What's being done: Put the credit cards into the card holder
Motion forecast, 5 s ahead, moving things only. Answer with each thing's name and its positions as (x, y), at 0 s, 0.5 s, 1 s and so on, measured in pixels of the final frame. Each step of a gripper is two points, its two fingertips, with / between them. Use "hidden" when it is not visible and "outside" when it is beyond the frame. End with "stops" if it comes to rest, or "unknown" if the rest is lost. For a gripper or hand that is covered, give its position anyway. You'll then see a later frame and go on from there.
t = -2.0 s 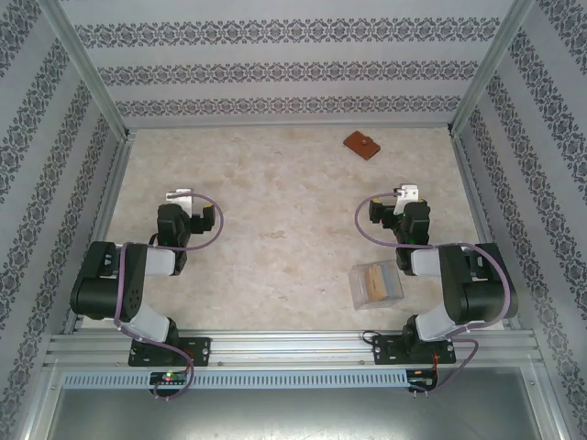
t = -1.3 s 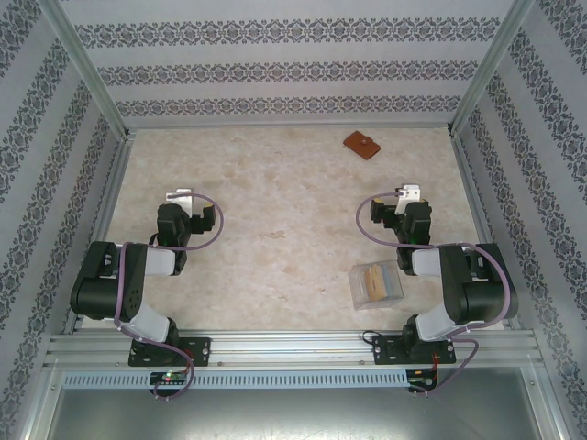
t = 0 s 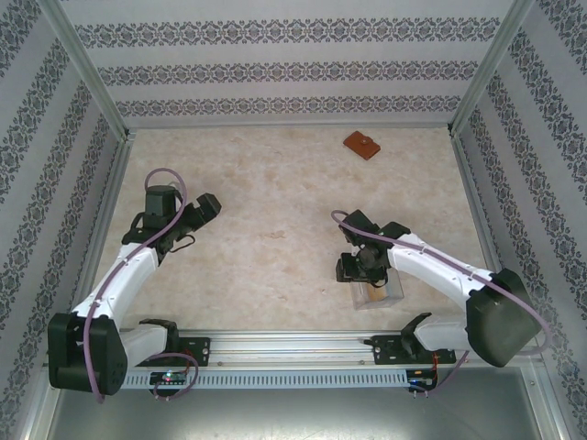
clear plastic card box: (376, 284) (376, 283) (377, 283) (356, 272) (310, 250) (300, 242) (296, 241) (288, 238) (279, 234) (273, 229) (272, 220)
robot's left gripper: (192, 221)/(216, 205) (195, 226)/(220, 210) (199, 228)/(224, 212) (198, 227)/(223, 211) (206, 230)/(229, 214) (242, 234)/(266, 224) (266, 239)/(284, 230) (255, 243)/(274, 230) (227, 226)/(252, 217) (242, 198)/(264, 195) (244, 205)/(266, 200)
robot's right gripper: (343, 278)/(358, 279) (344, 277)/(360, 277) (351, 277)/(364, 277) (336, 265)/(337, 264) (280, 255)/(286, 247) (310, 248)/(334, 244) (306, 231)/(322, 243) (274, 199)/(289, 214) (299, 189)/(314, 205) (282, 259)/(303, 254) (270, 256)/(278, 252)

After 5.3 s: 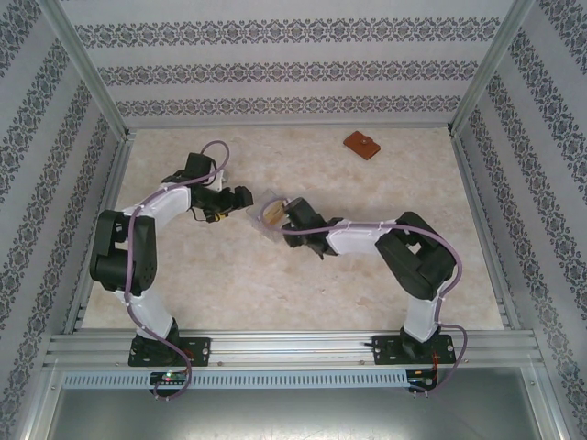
clear plastic card box: (271, 215) (271, 213) (276, 204) (279, 198) stops
robot's left gripper: (229, 214)/(251, 205) (227, 210)/(249, 200) (226, 208)/(249, 197) (225, 217)/(247, 206) (217, 207)/(240, 196) (203, 210)/(229, 200) (202, 214)/(228, 204) (204, 218)/(230, 207) (205, 220)/(231, 209) (207, 216)/(233, 206) (209, 214)/(235, 203)
robot's right gripper: (289, 230)/(297, 227) (280, 232)/(301, 223) (281, 232)/(306, 221) (295, 217)/(320, 212) (331, 162)/(359, 167) (359, 136)/(382, 143) (366, 137)/(381, 150) (370, 145)/(377, 161) (367, 137)/(371, 153) (363, 142)/(366, 157) (359, 156)/(360, 163)

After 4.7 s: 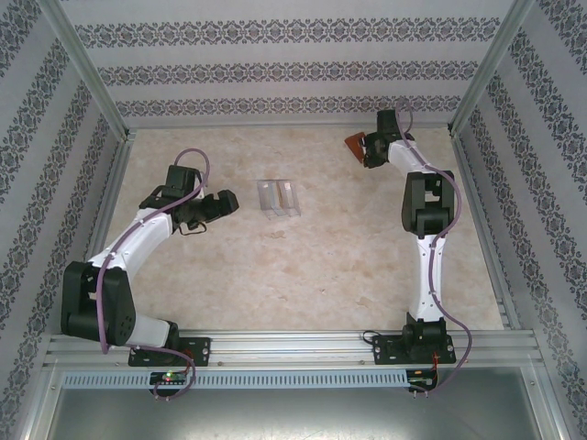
brown leather card holder: (361, 148) (358, 160) (359, 164) (356, 166) (350, 172) (348, 176) (348, 176) (347, 176) (345, 175) stops
robot's left gripper: (209, 216)/(234, 206) (210, 214)/(235, 203) (212, 218)/(237, 207) (211, 222)/(235, 211) (211, 222)/(236, 211) (213, 224)/(236, 212) (221, 224)/(245, 214) (227, 228)/(251, 218) (228, 228)/(252, 219) (239, 227)/(263, 219) (243, 226)/(267, 218)
robot's right gripper: (362, 147)/(364, 158) (358, 166)/(360, 173) (360, 149)/(364, 158) (354, 162)/(359, 172) (344, 173)/(348, 183) (343, 167)/(355, 175) (359, 174)/(372, 178) (355, 181)/(362, 184) (357, 181)/(365, 187) (351, 185)/(360, 190) (344, 182)/(354, 187)

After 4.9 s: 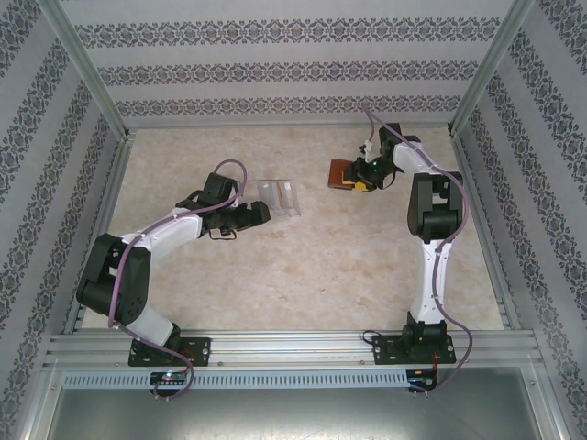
brown leather card holder: (341, 174) (341, 174) (341, 174) (341, 174) (348, 189) (356, 204) (358, 210) (338, 229) (314, 253) (306, 256) (301, 256)
robot's left gripper: (243, 225)/(267, 218) (245, 222)/(270, 214) (251, 217)/(275, 210) (263, 207)/(287, 202) (262, 207)/(286, 202) (260, 213)/(284, 208) (256, 222)/(280, 218) (253, 232)/(277, 228) (261, 243)/(280, 240) (275, 259)/(290, 257) (284, 259)/(293, 258)
robot's right gripper: (344, 182)/(354, 187) (340, 177)/(348, 182) (354, 164)/(362, 170) (351, 174)/(366, 173) (347, 179)/(363, 172) (357, 210)/(374, 203) (361, 195)/(378, 194) (331, 223)/(344, 221) (296, 244)/(309, 239) (312, 252)/(327, 254) (301, 245)/(310, 247)

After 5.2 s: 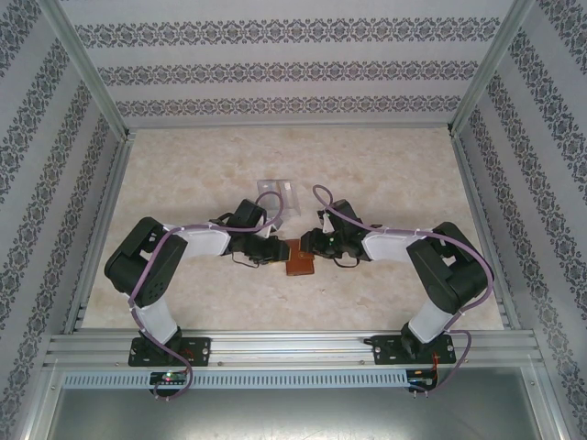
robot's left gripper: (285, 260)/(290, 259) (279, 255)/(289, 254) (282, 255)/(285, 255) (284, 251)/(284, 251) (284, 248)/(284, 248) (284, 247)/(284, 247) (284, 247)/(284, 247) (275, 255)/(292, 250) (270, 249)/(287, 243) stops
robot's right gripper: (301, 247)/(310, 249) (300, 249)/(307, 251) (298, 249)/(305, 252) (294, 250)/(307, 253) (289, 257)/(301, 255) (298, 252)/(301, 251) (324, 253)/(324, 253) (314, 249)/(315, 249) (304, 242)/(305, 242) (299, 240)/(300, 240) (296, 241)/(296, 241)

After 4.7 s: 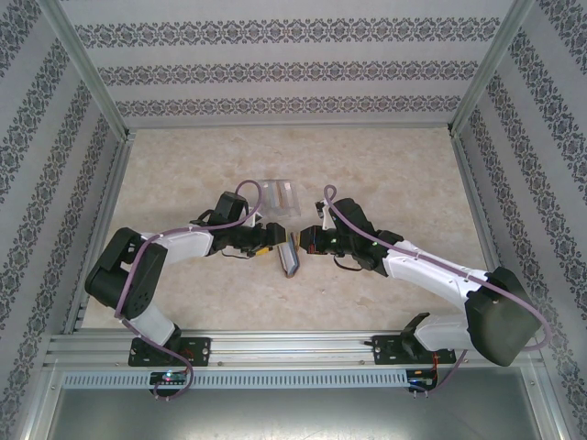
robot's right gripper: (299, 239)/(299, 239) (295, 242)/(296, 242) (294, 241)/(294, 241) (291, 240)/(291, 240) (290, 239)/(291, 240) (298, 245)/(298, 246) (321, 246)/(321, 246) (306, 242)/(306, 242) (293, 246)/(294, 246) (285, 238)/(286, 238) (292, 244)/(292, 244)

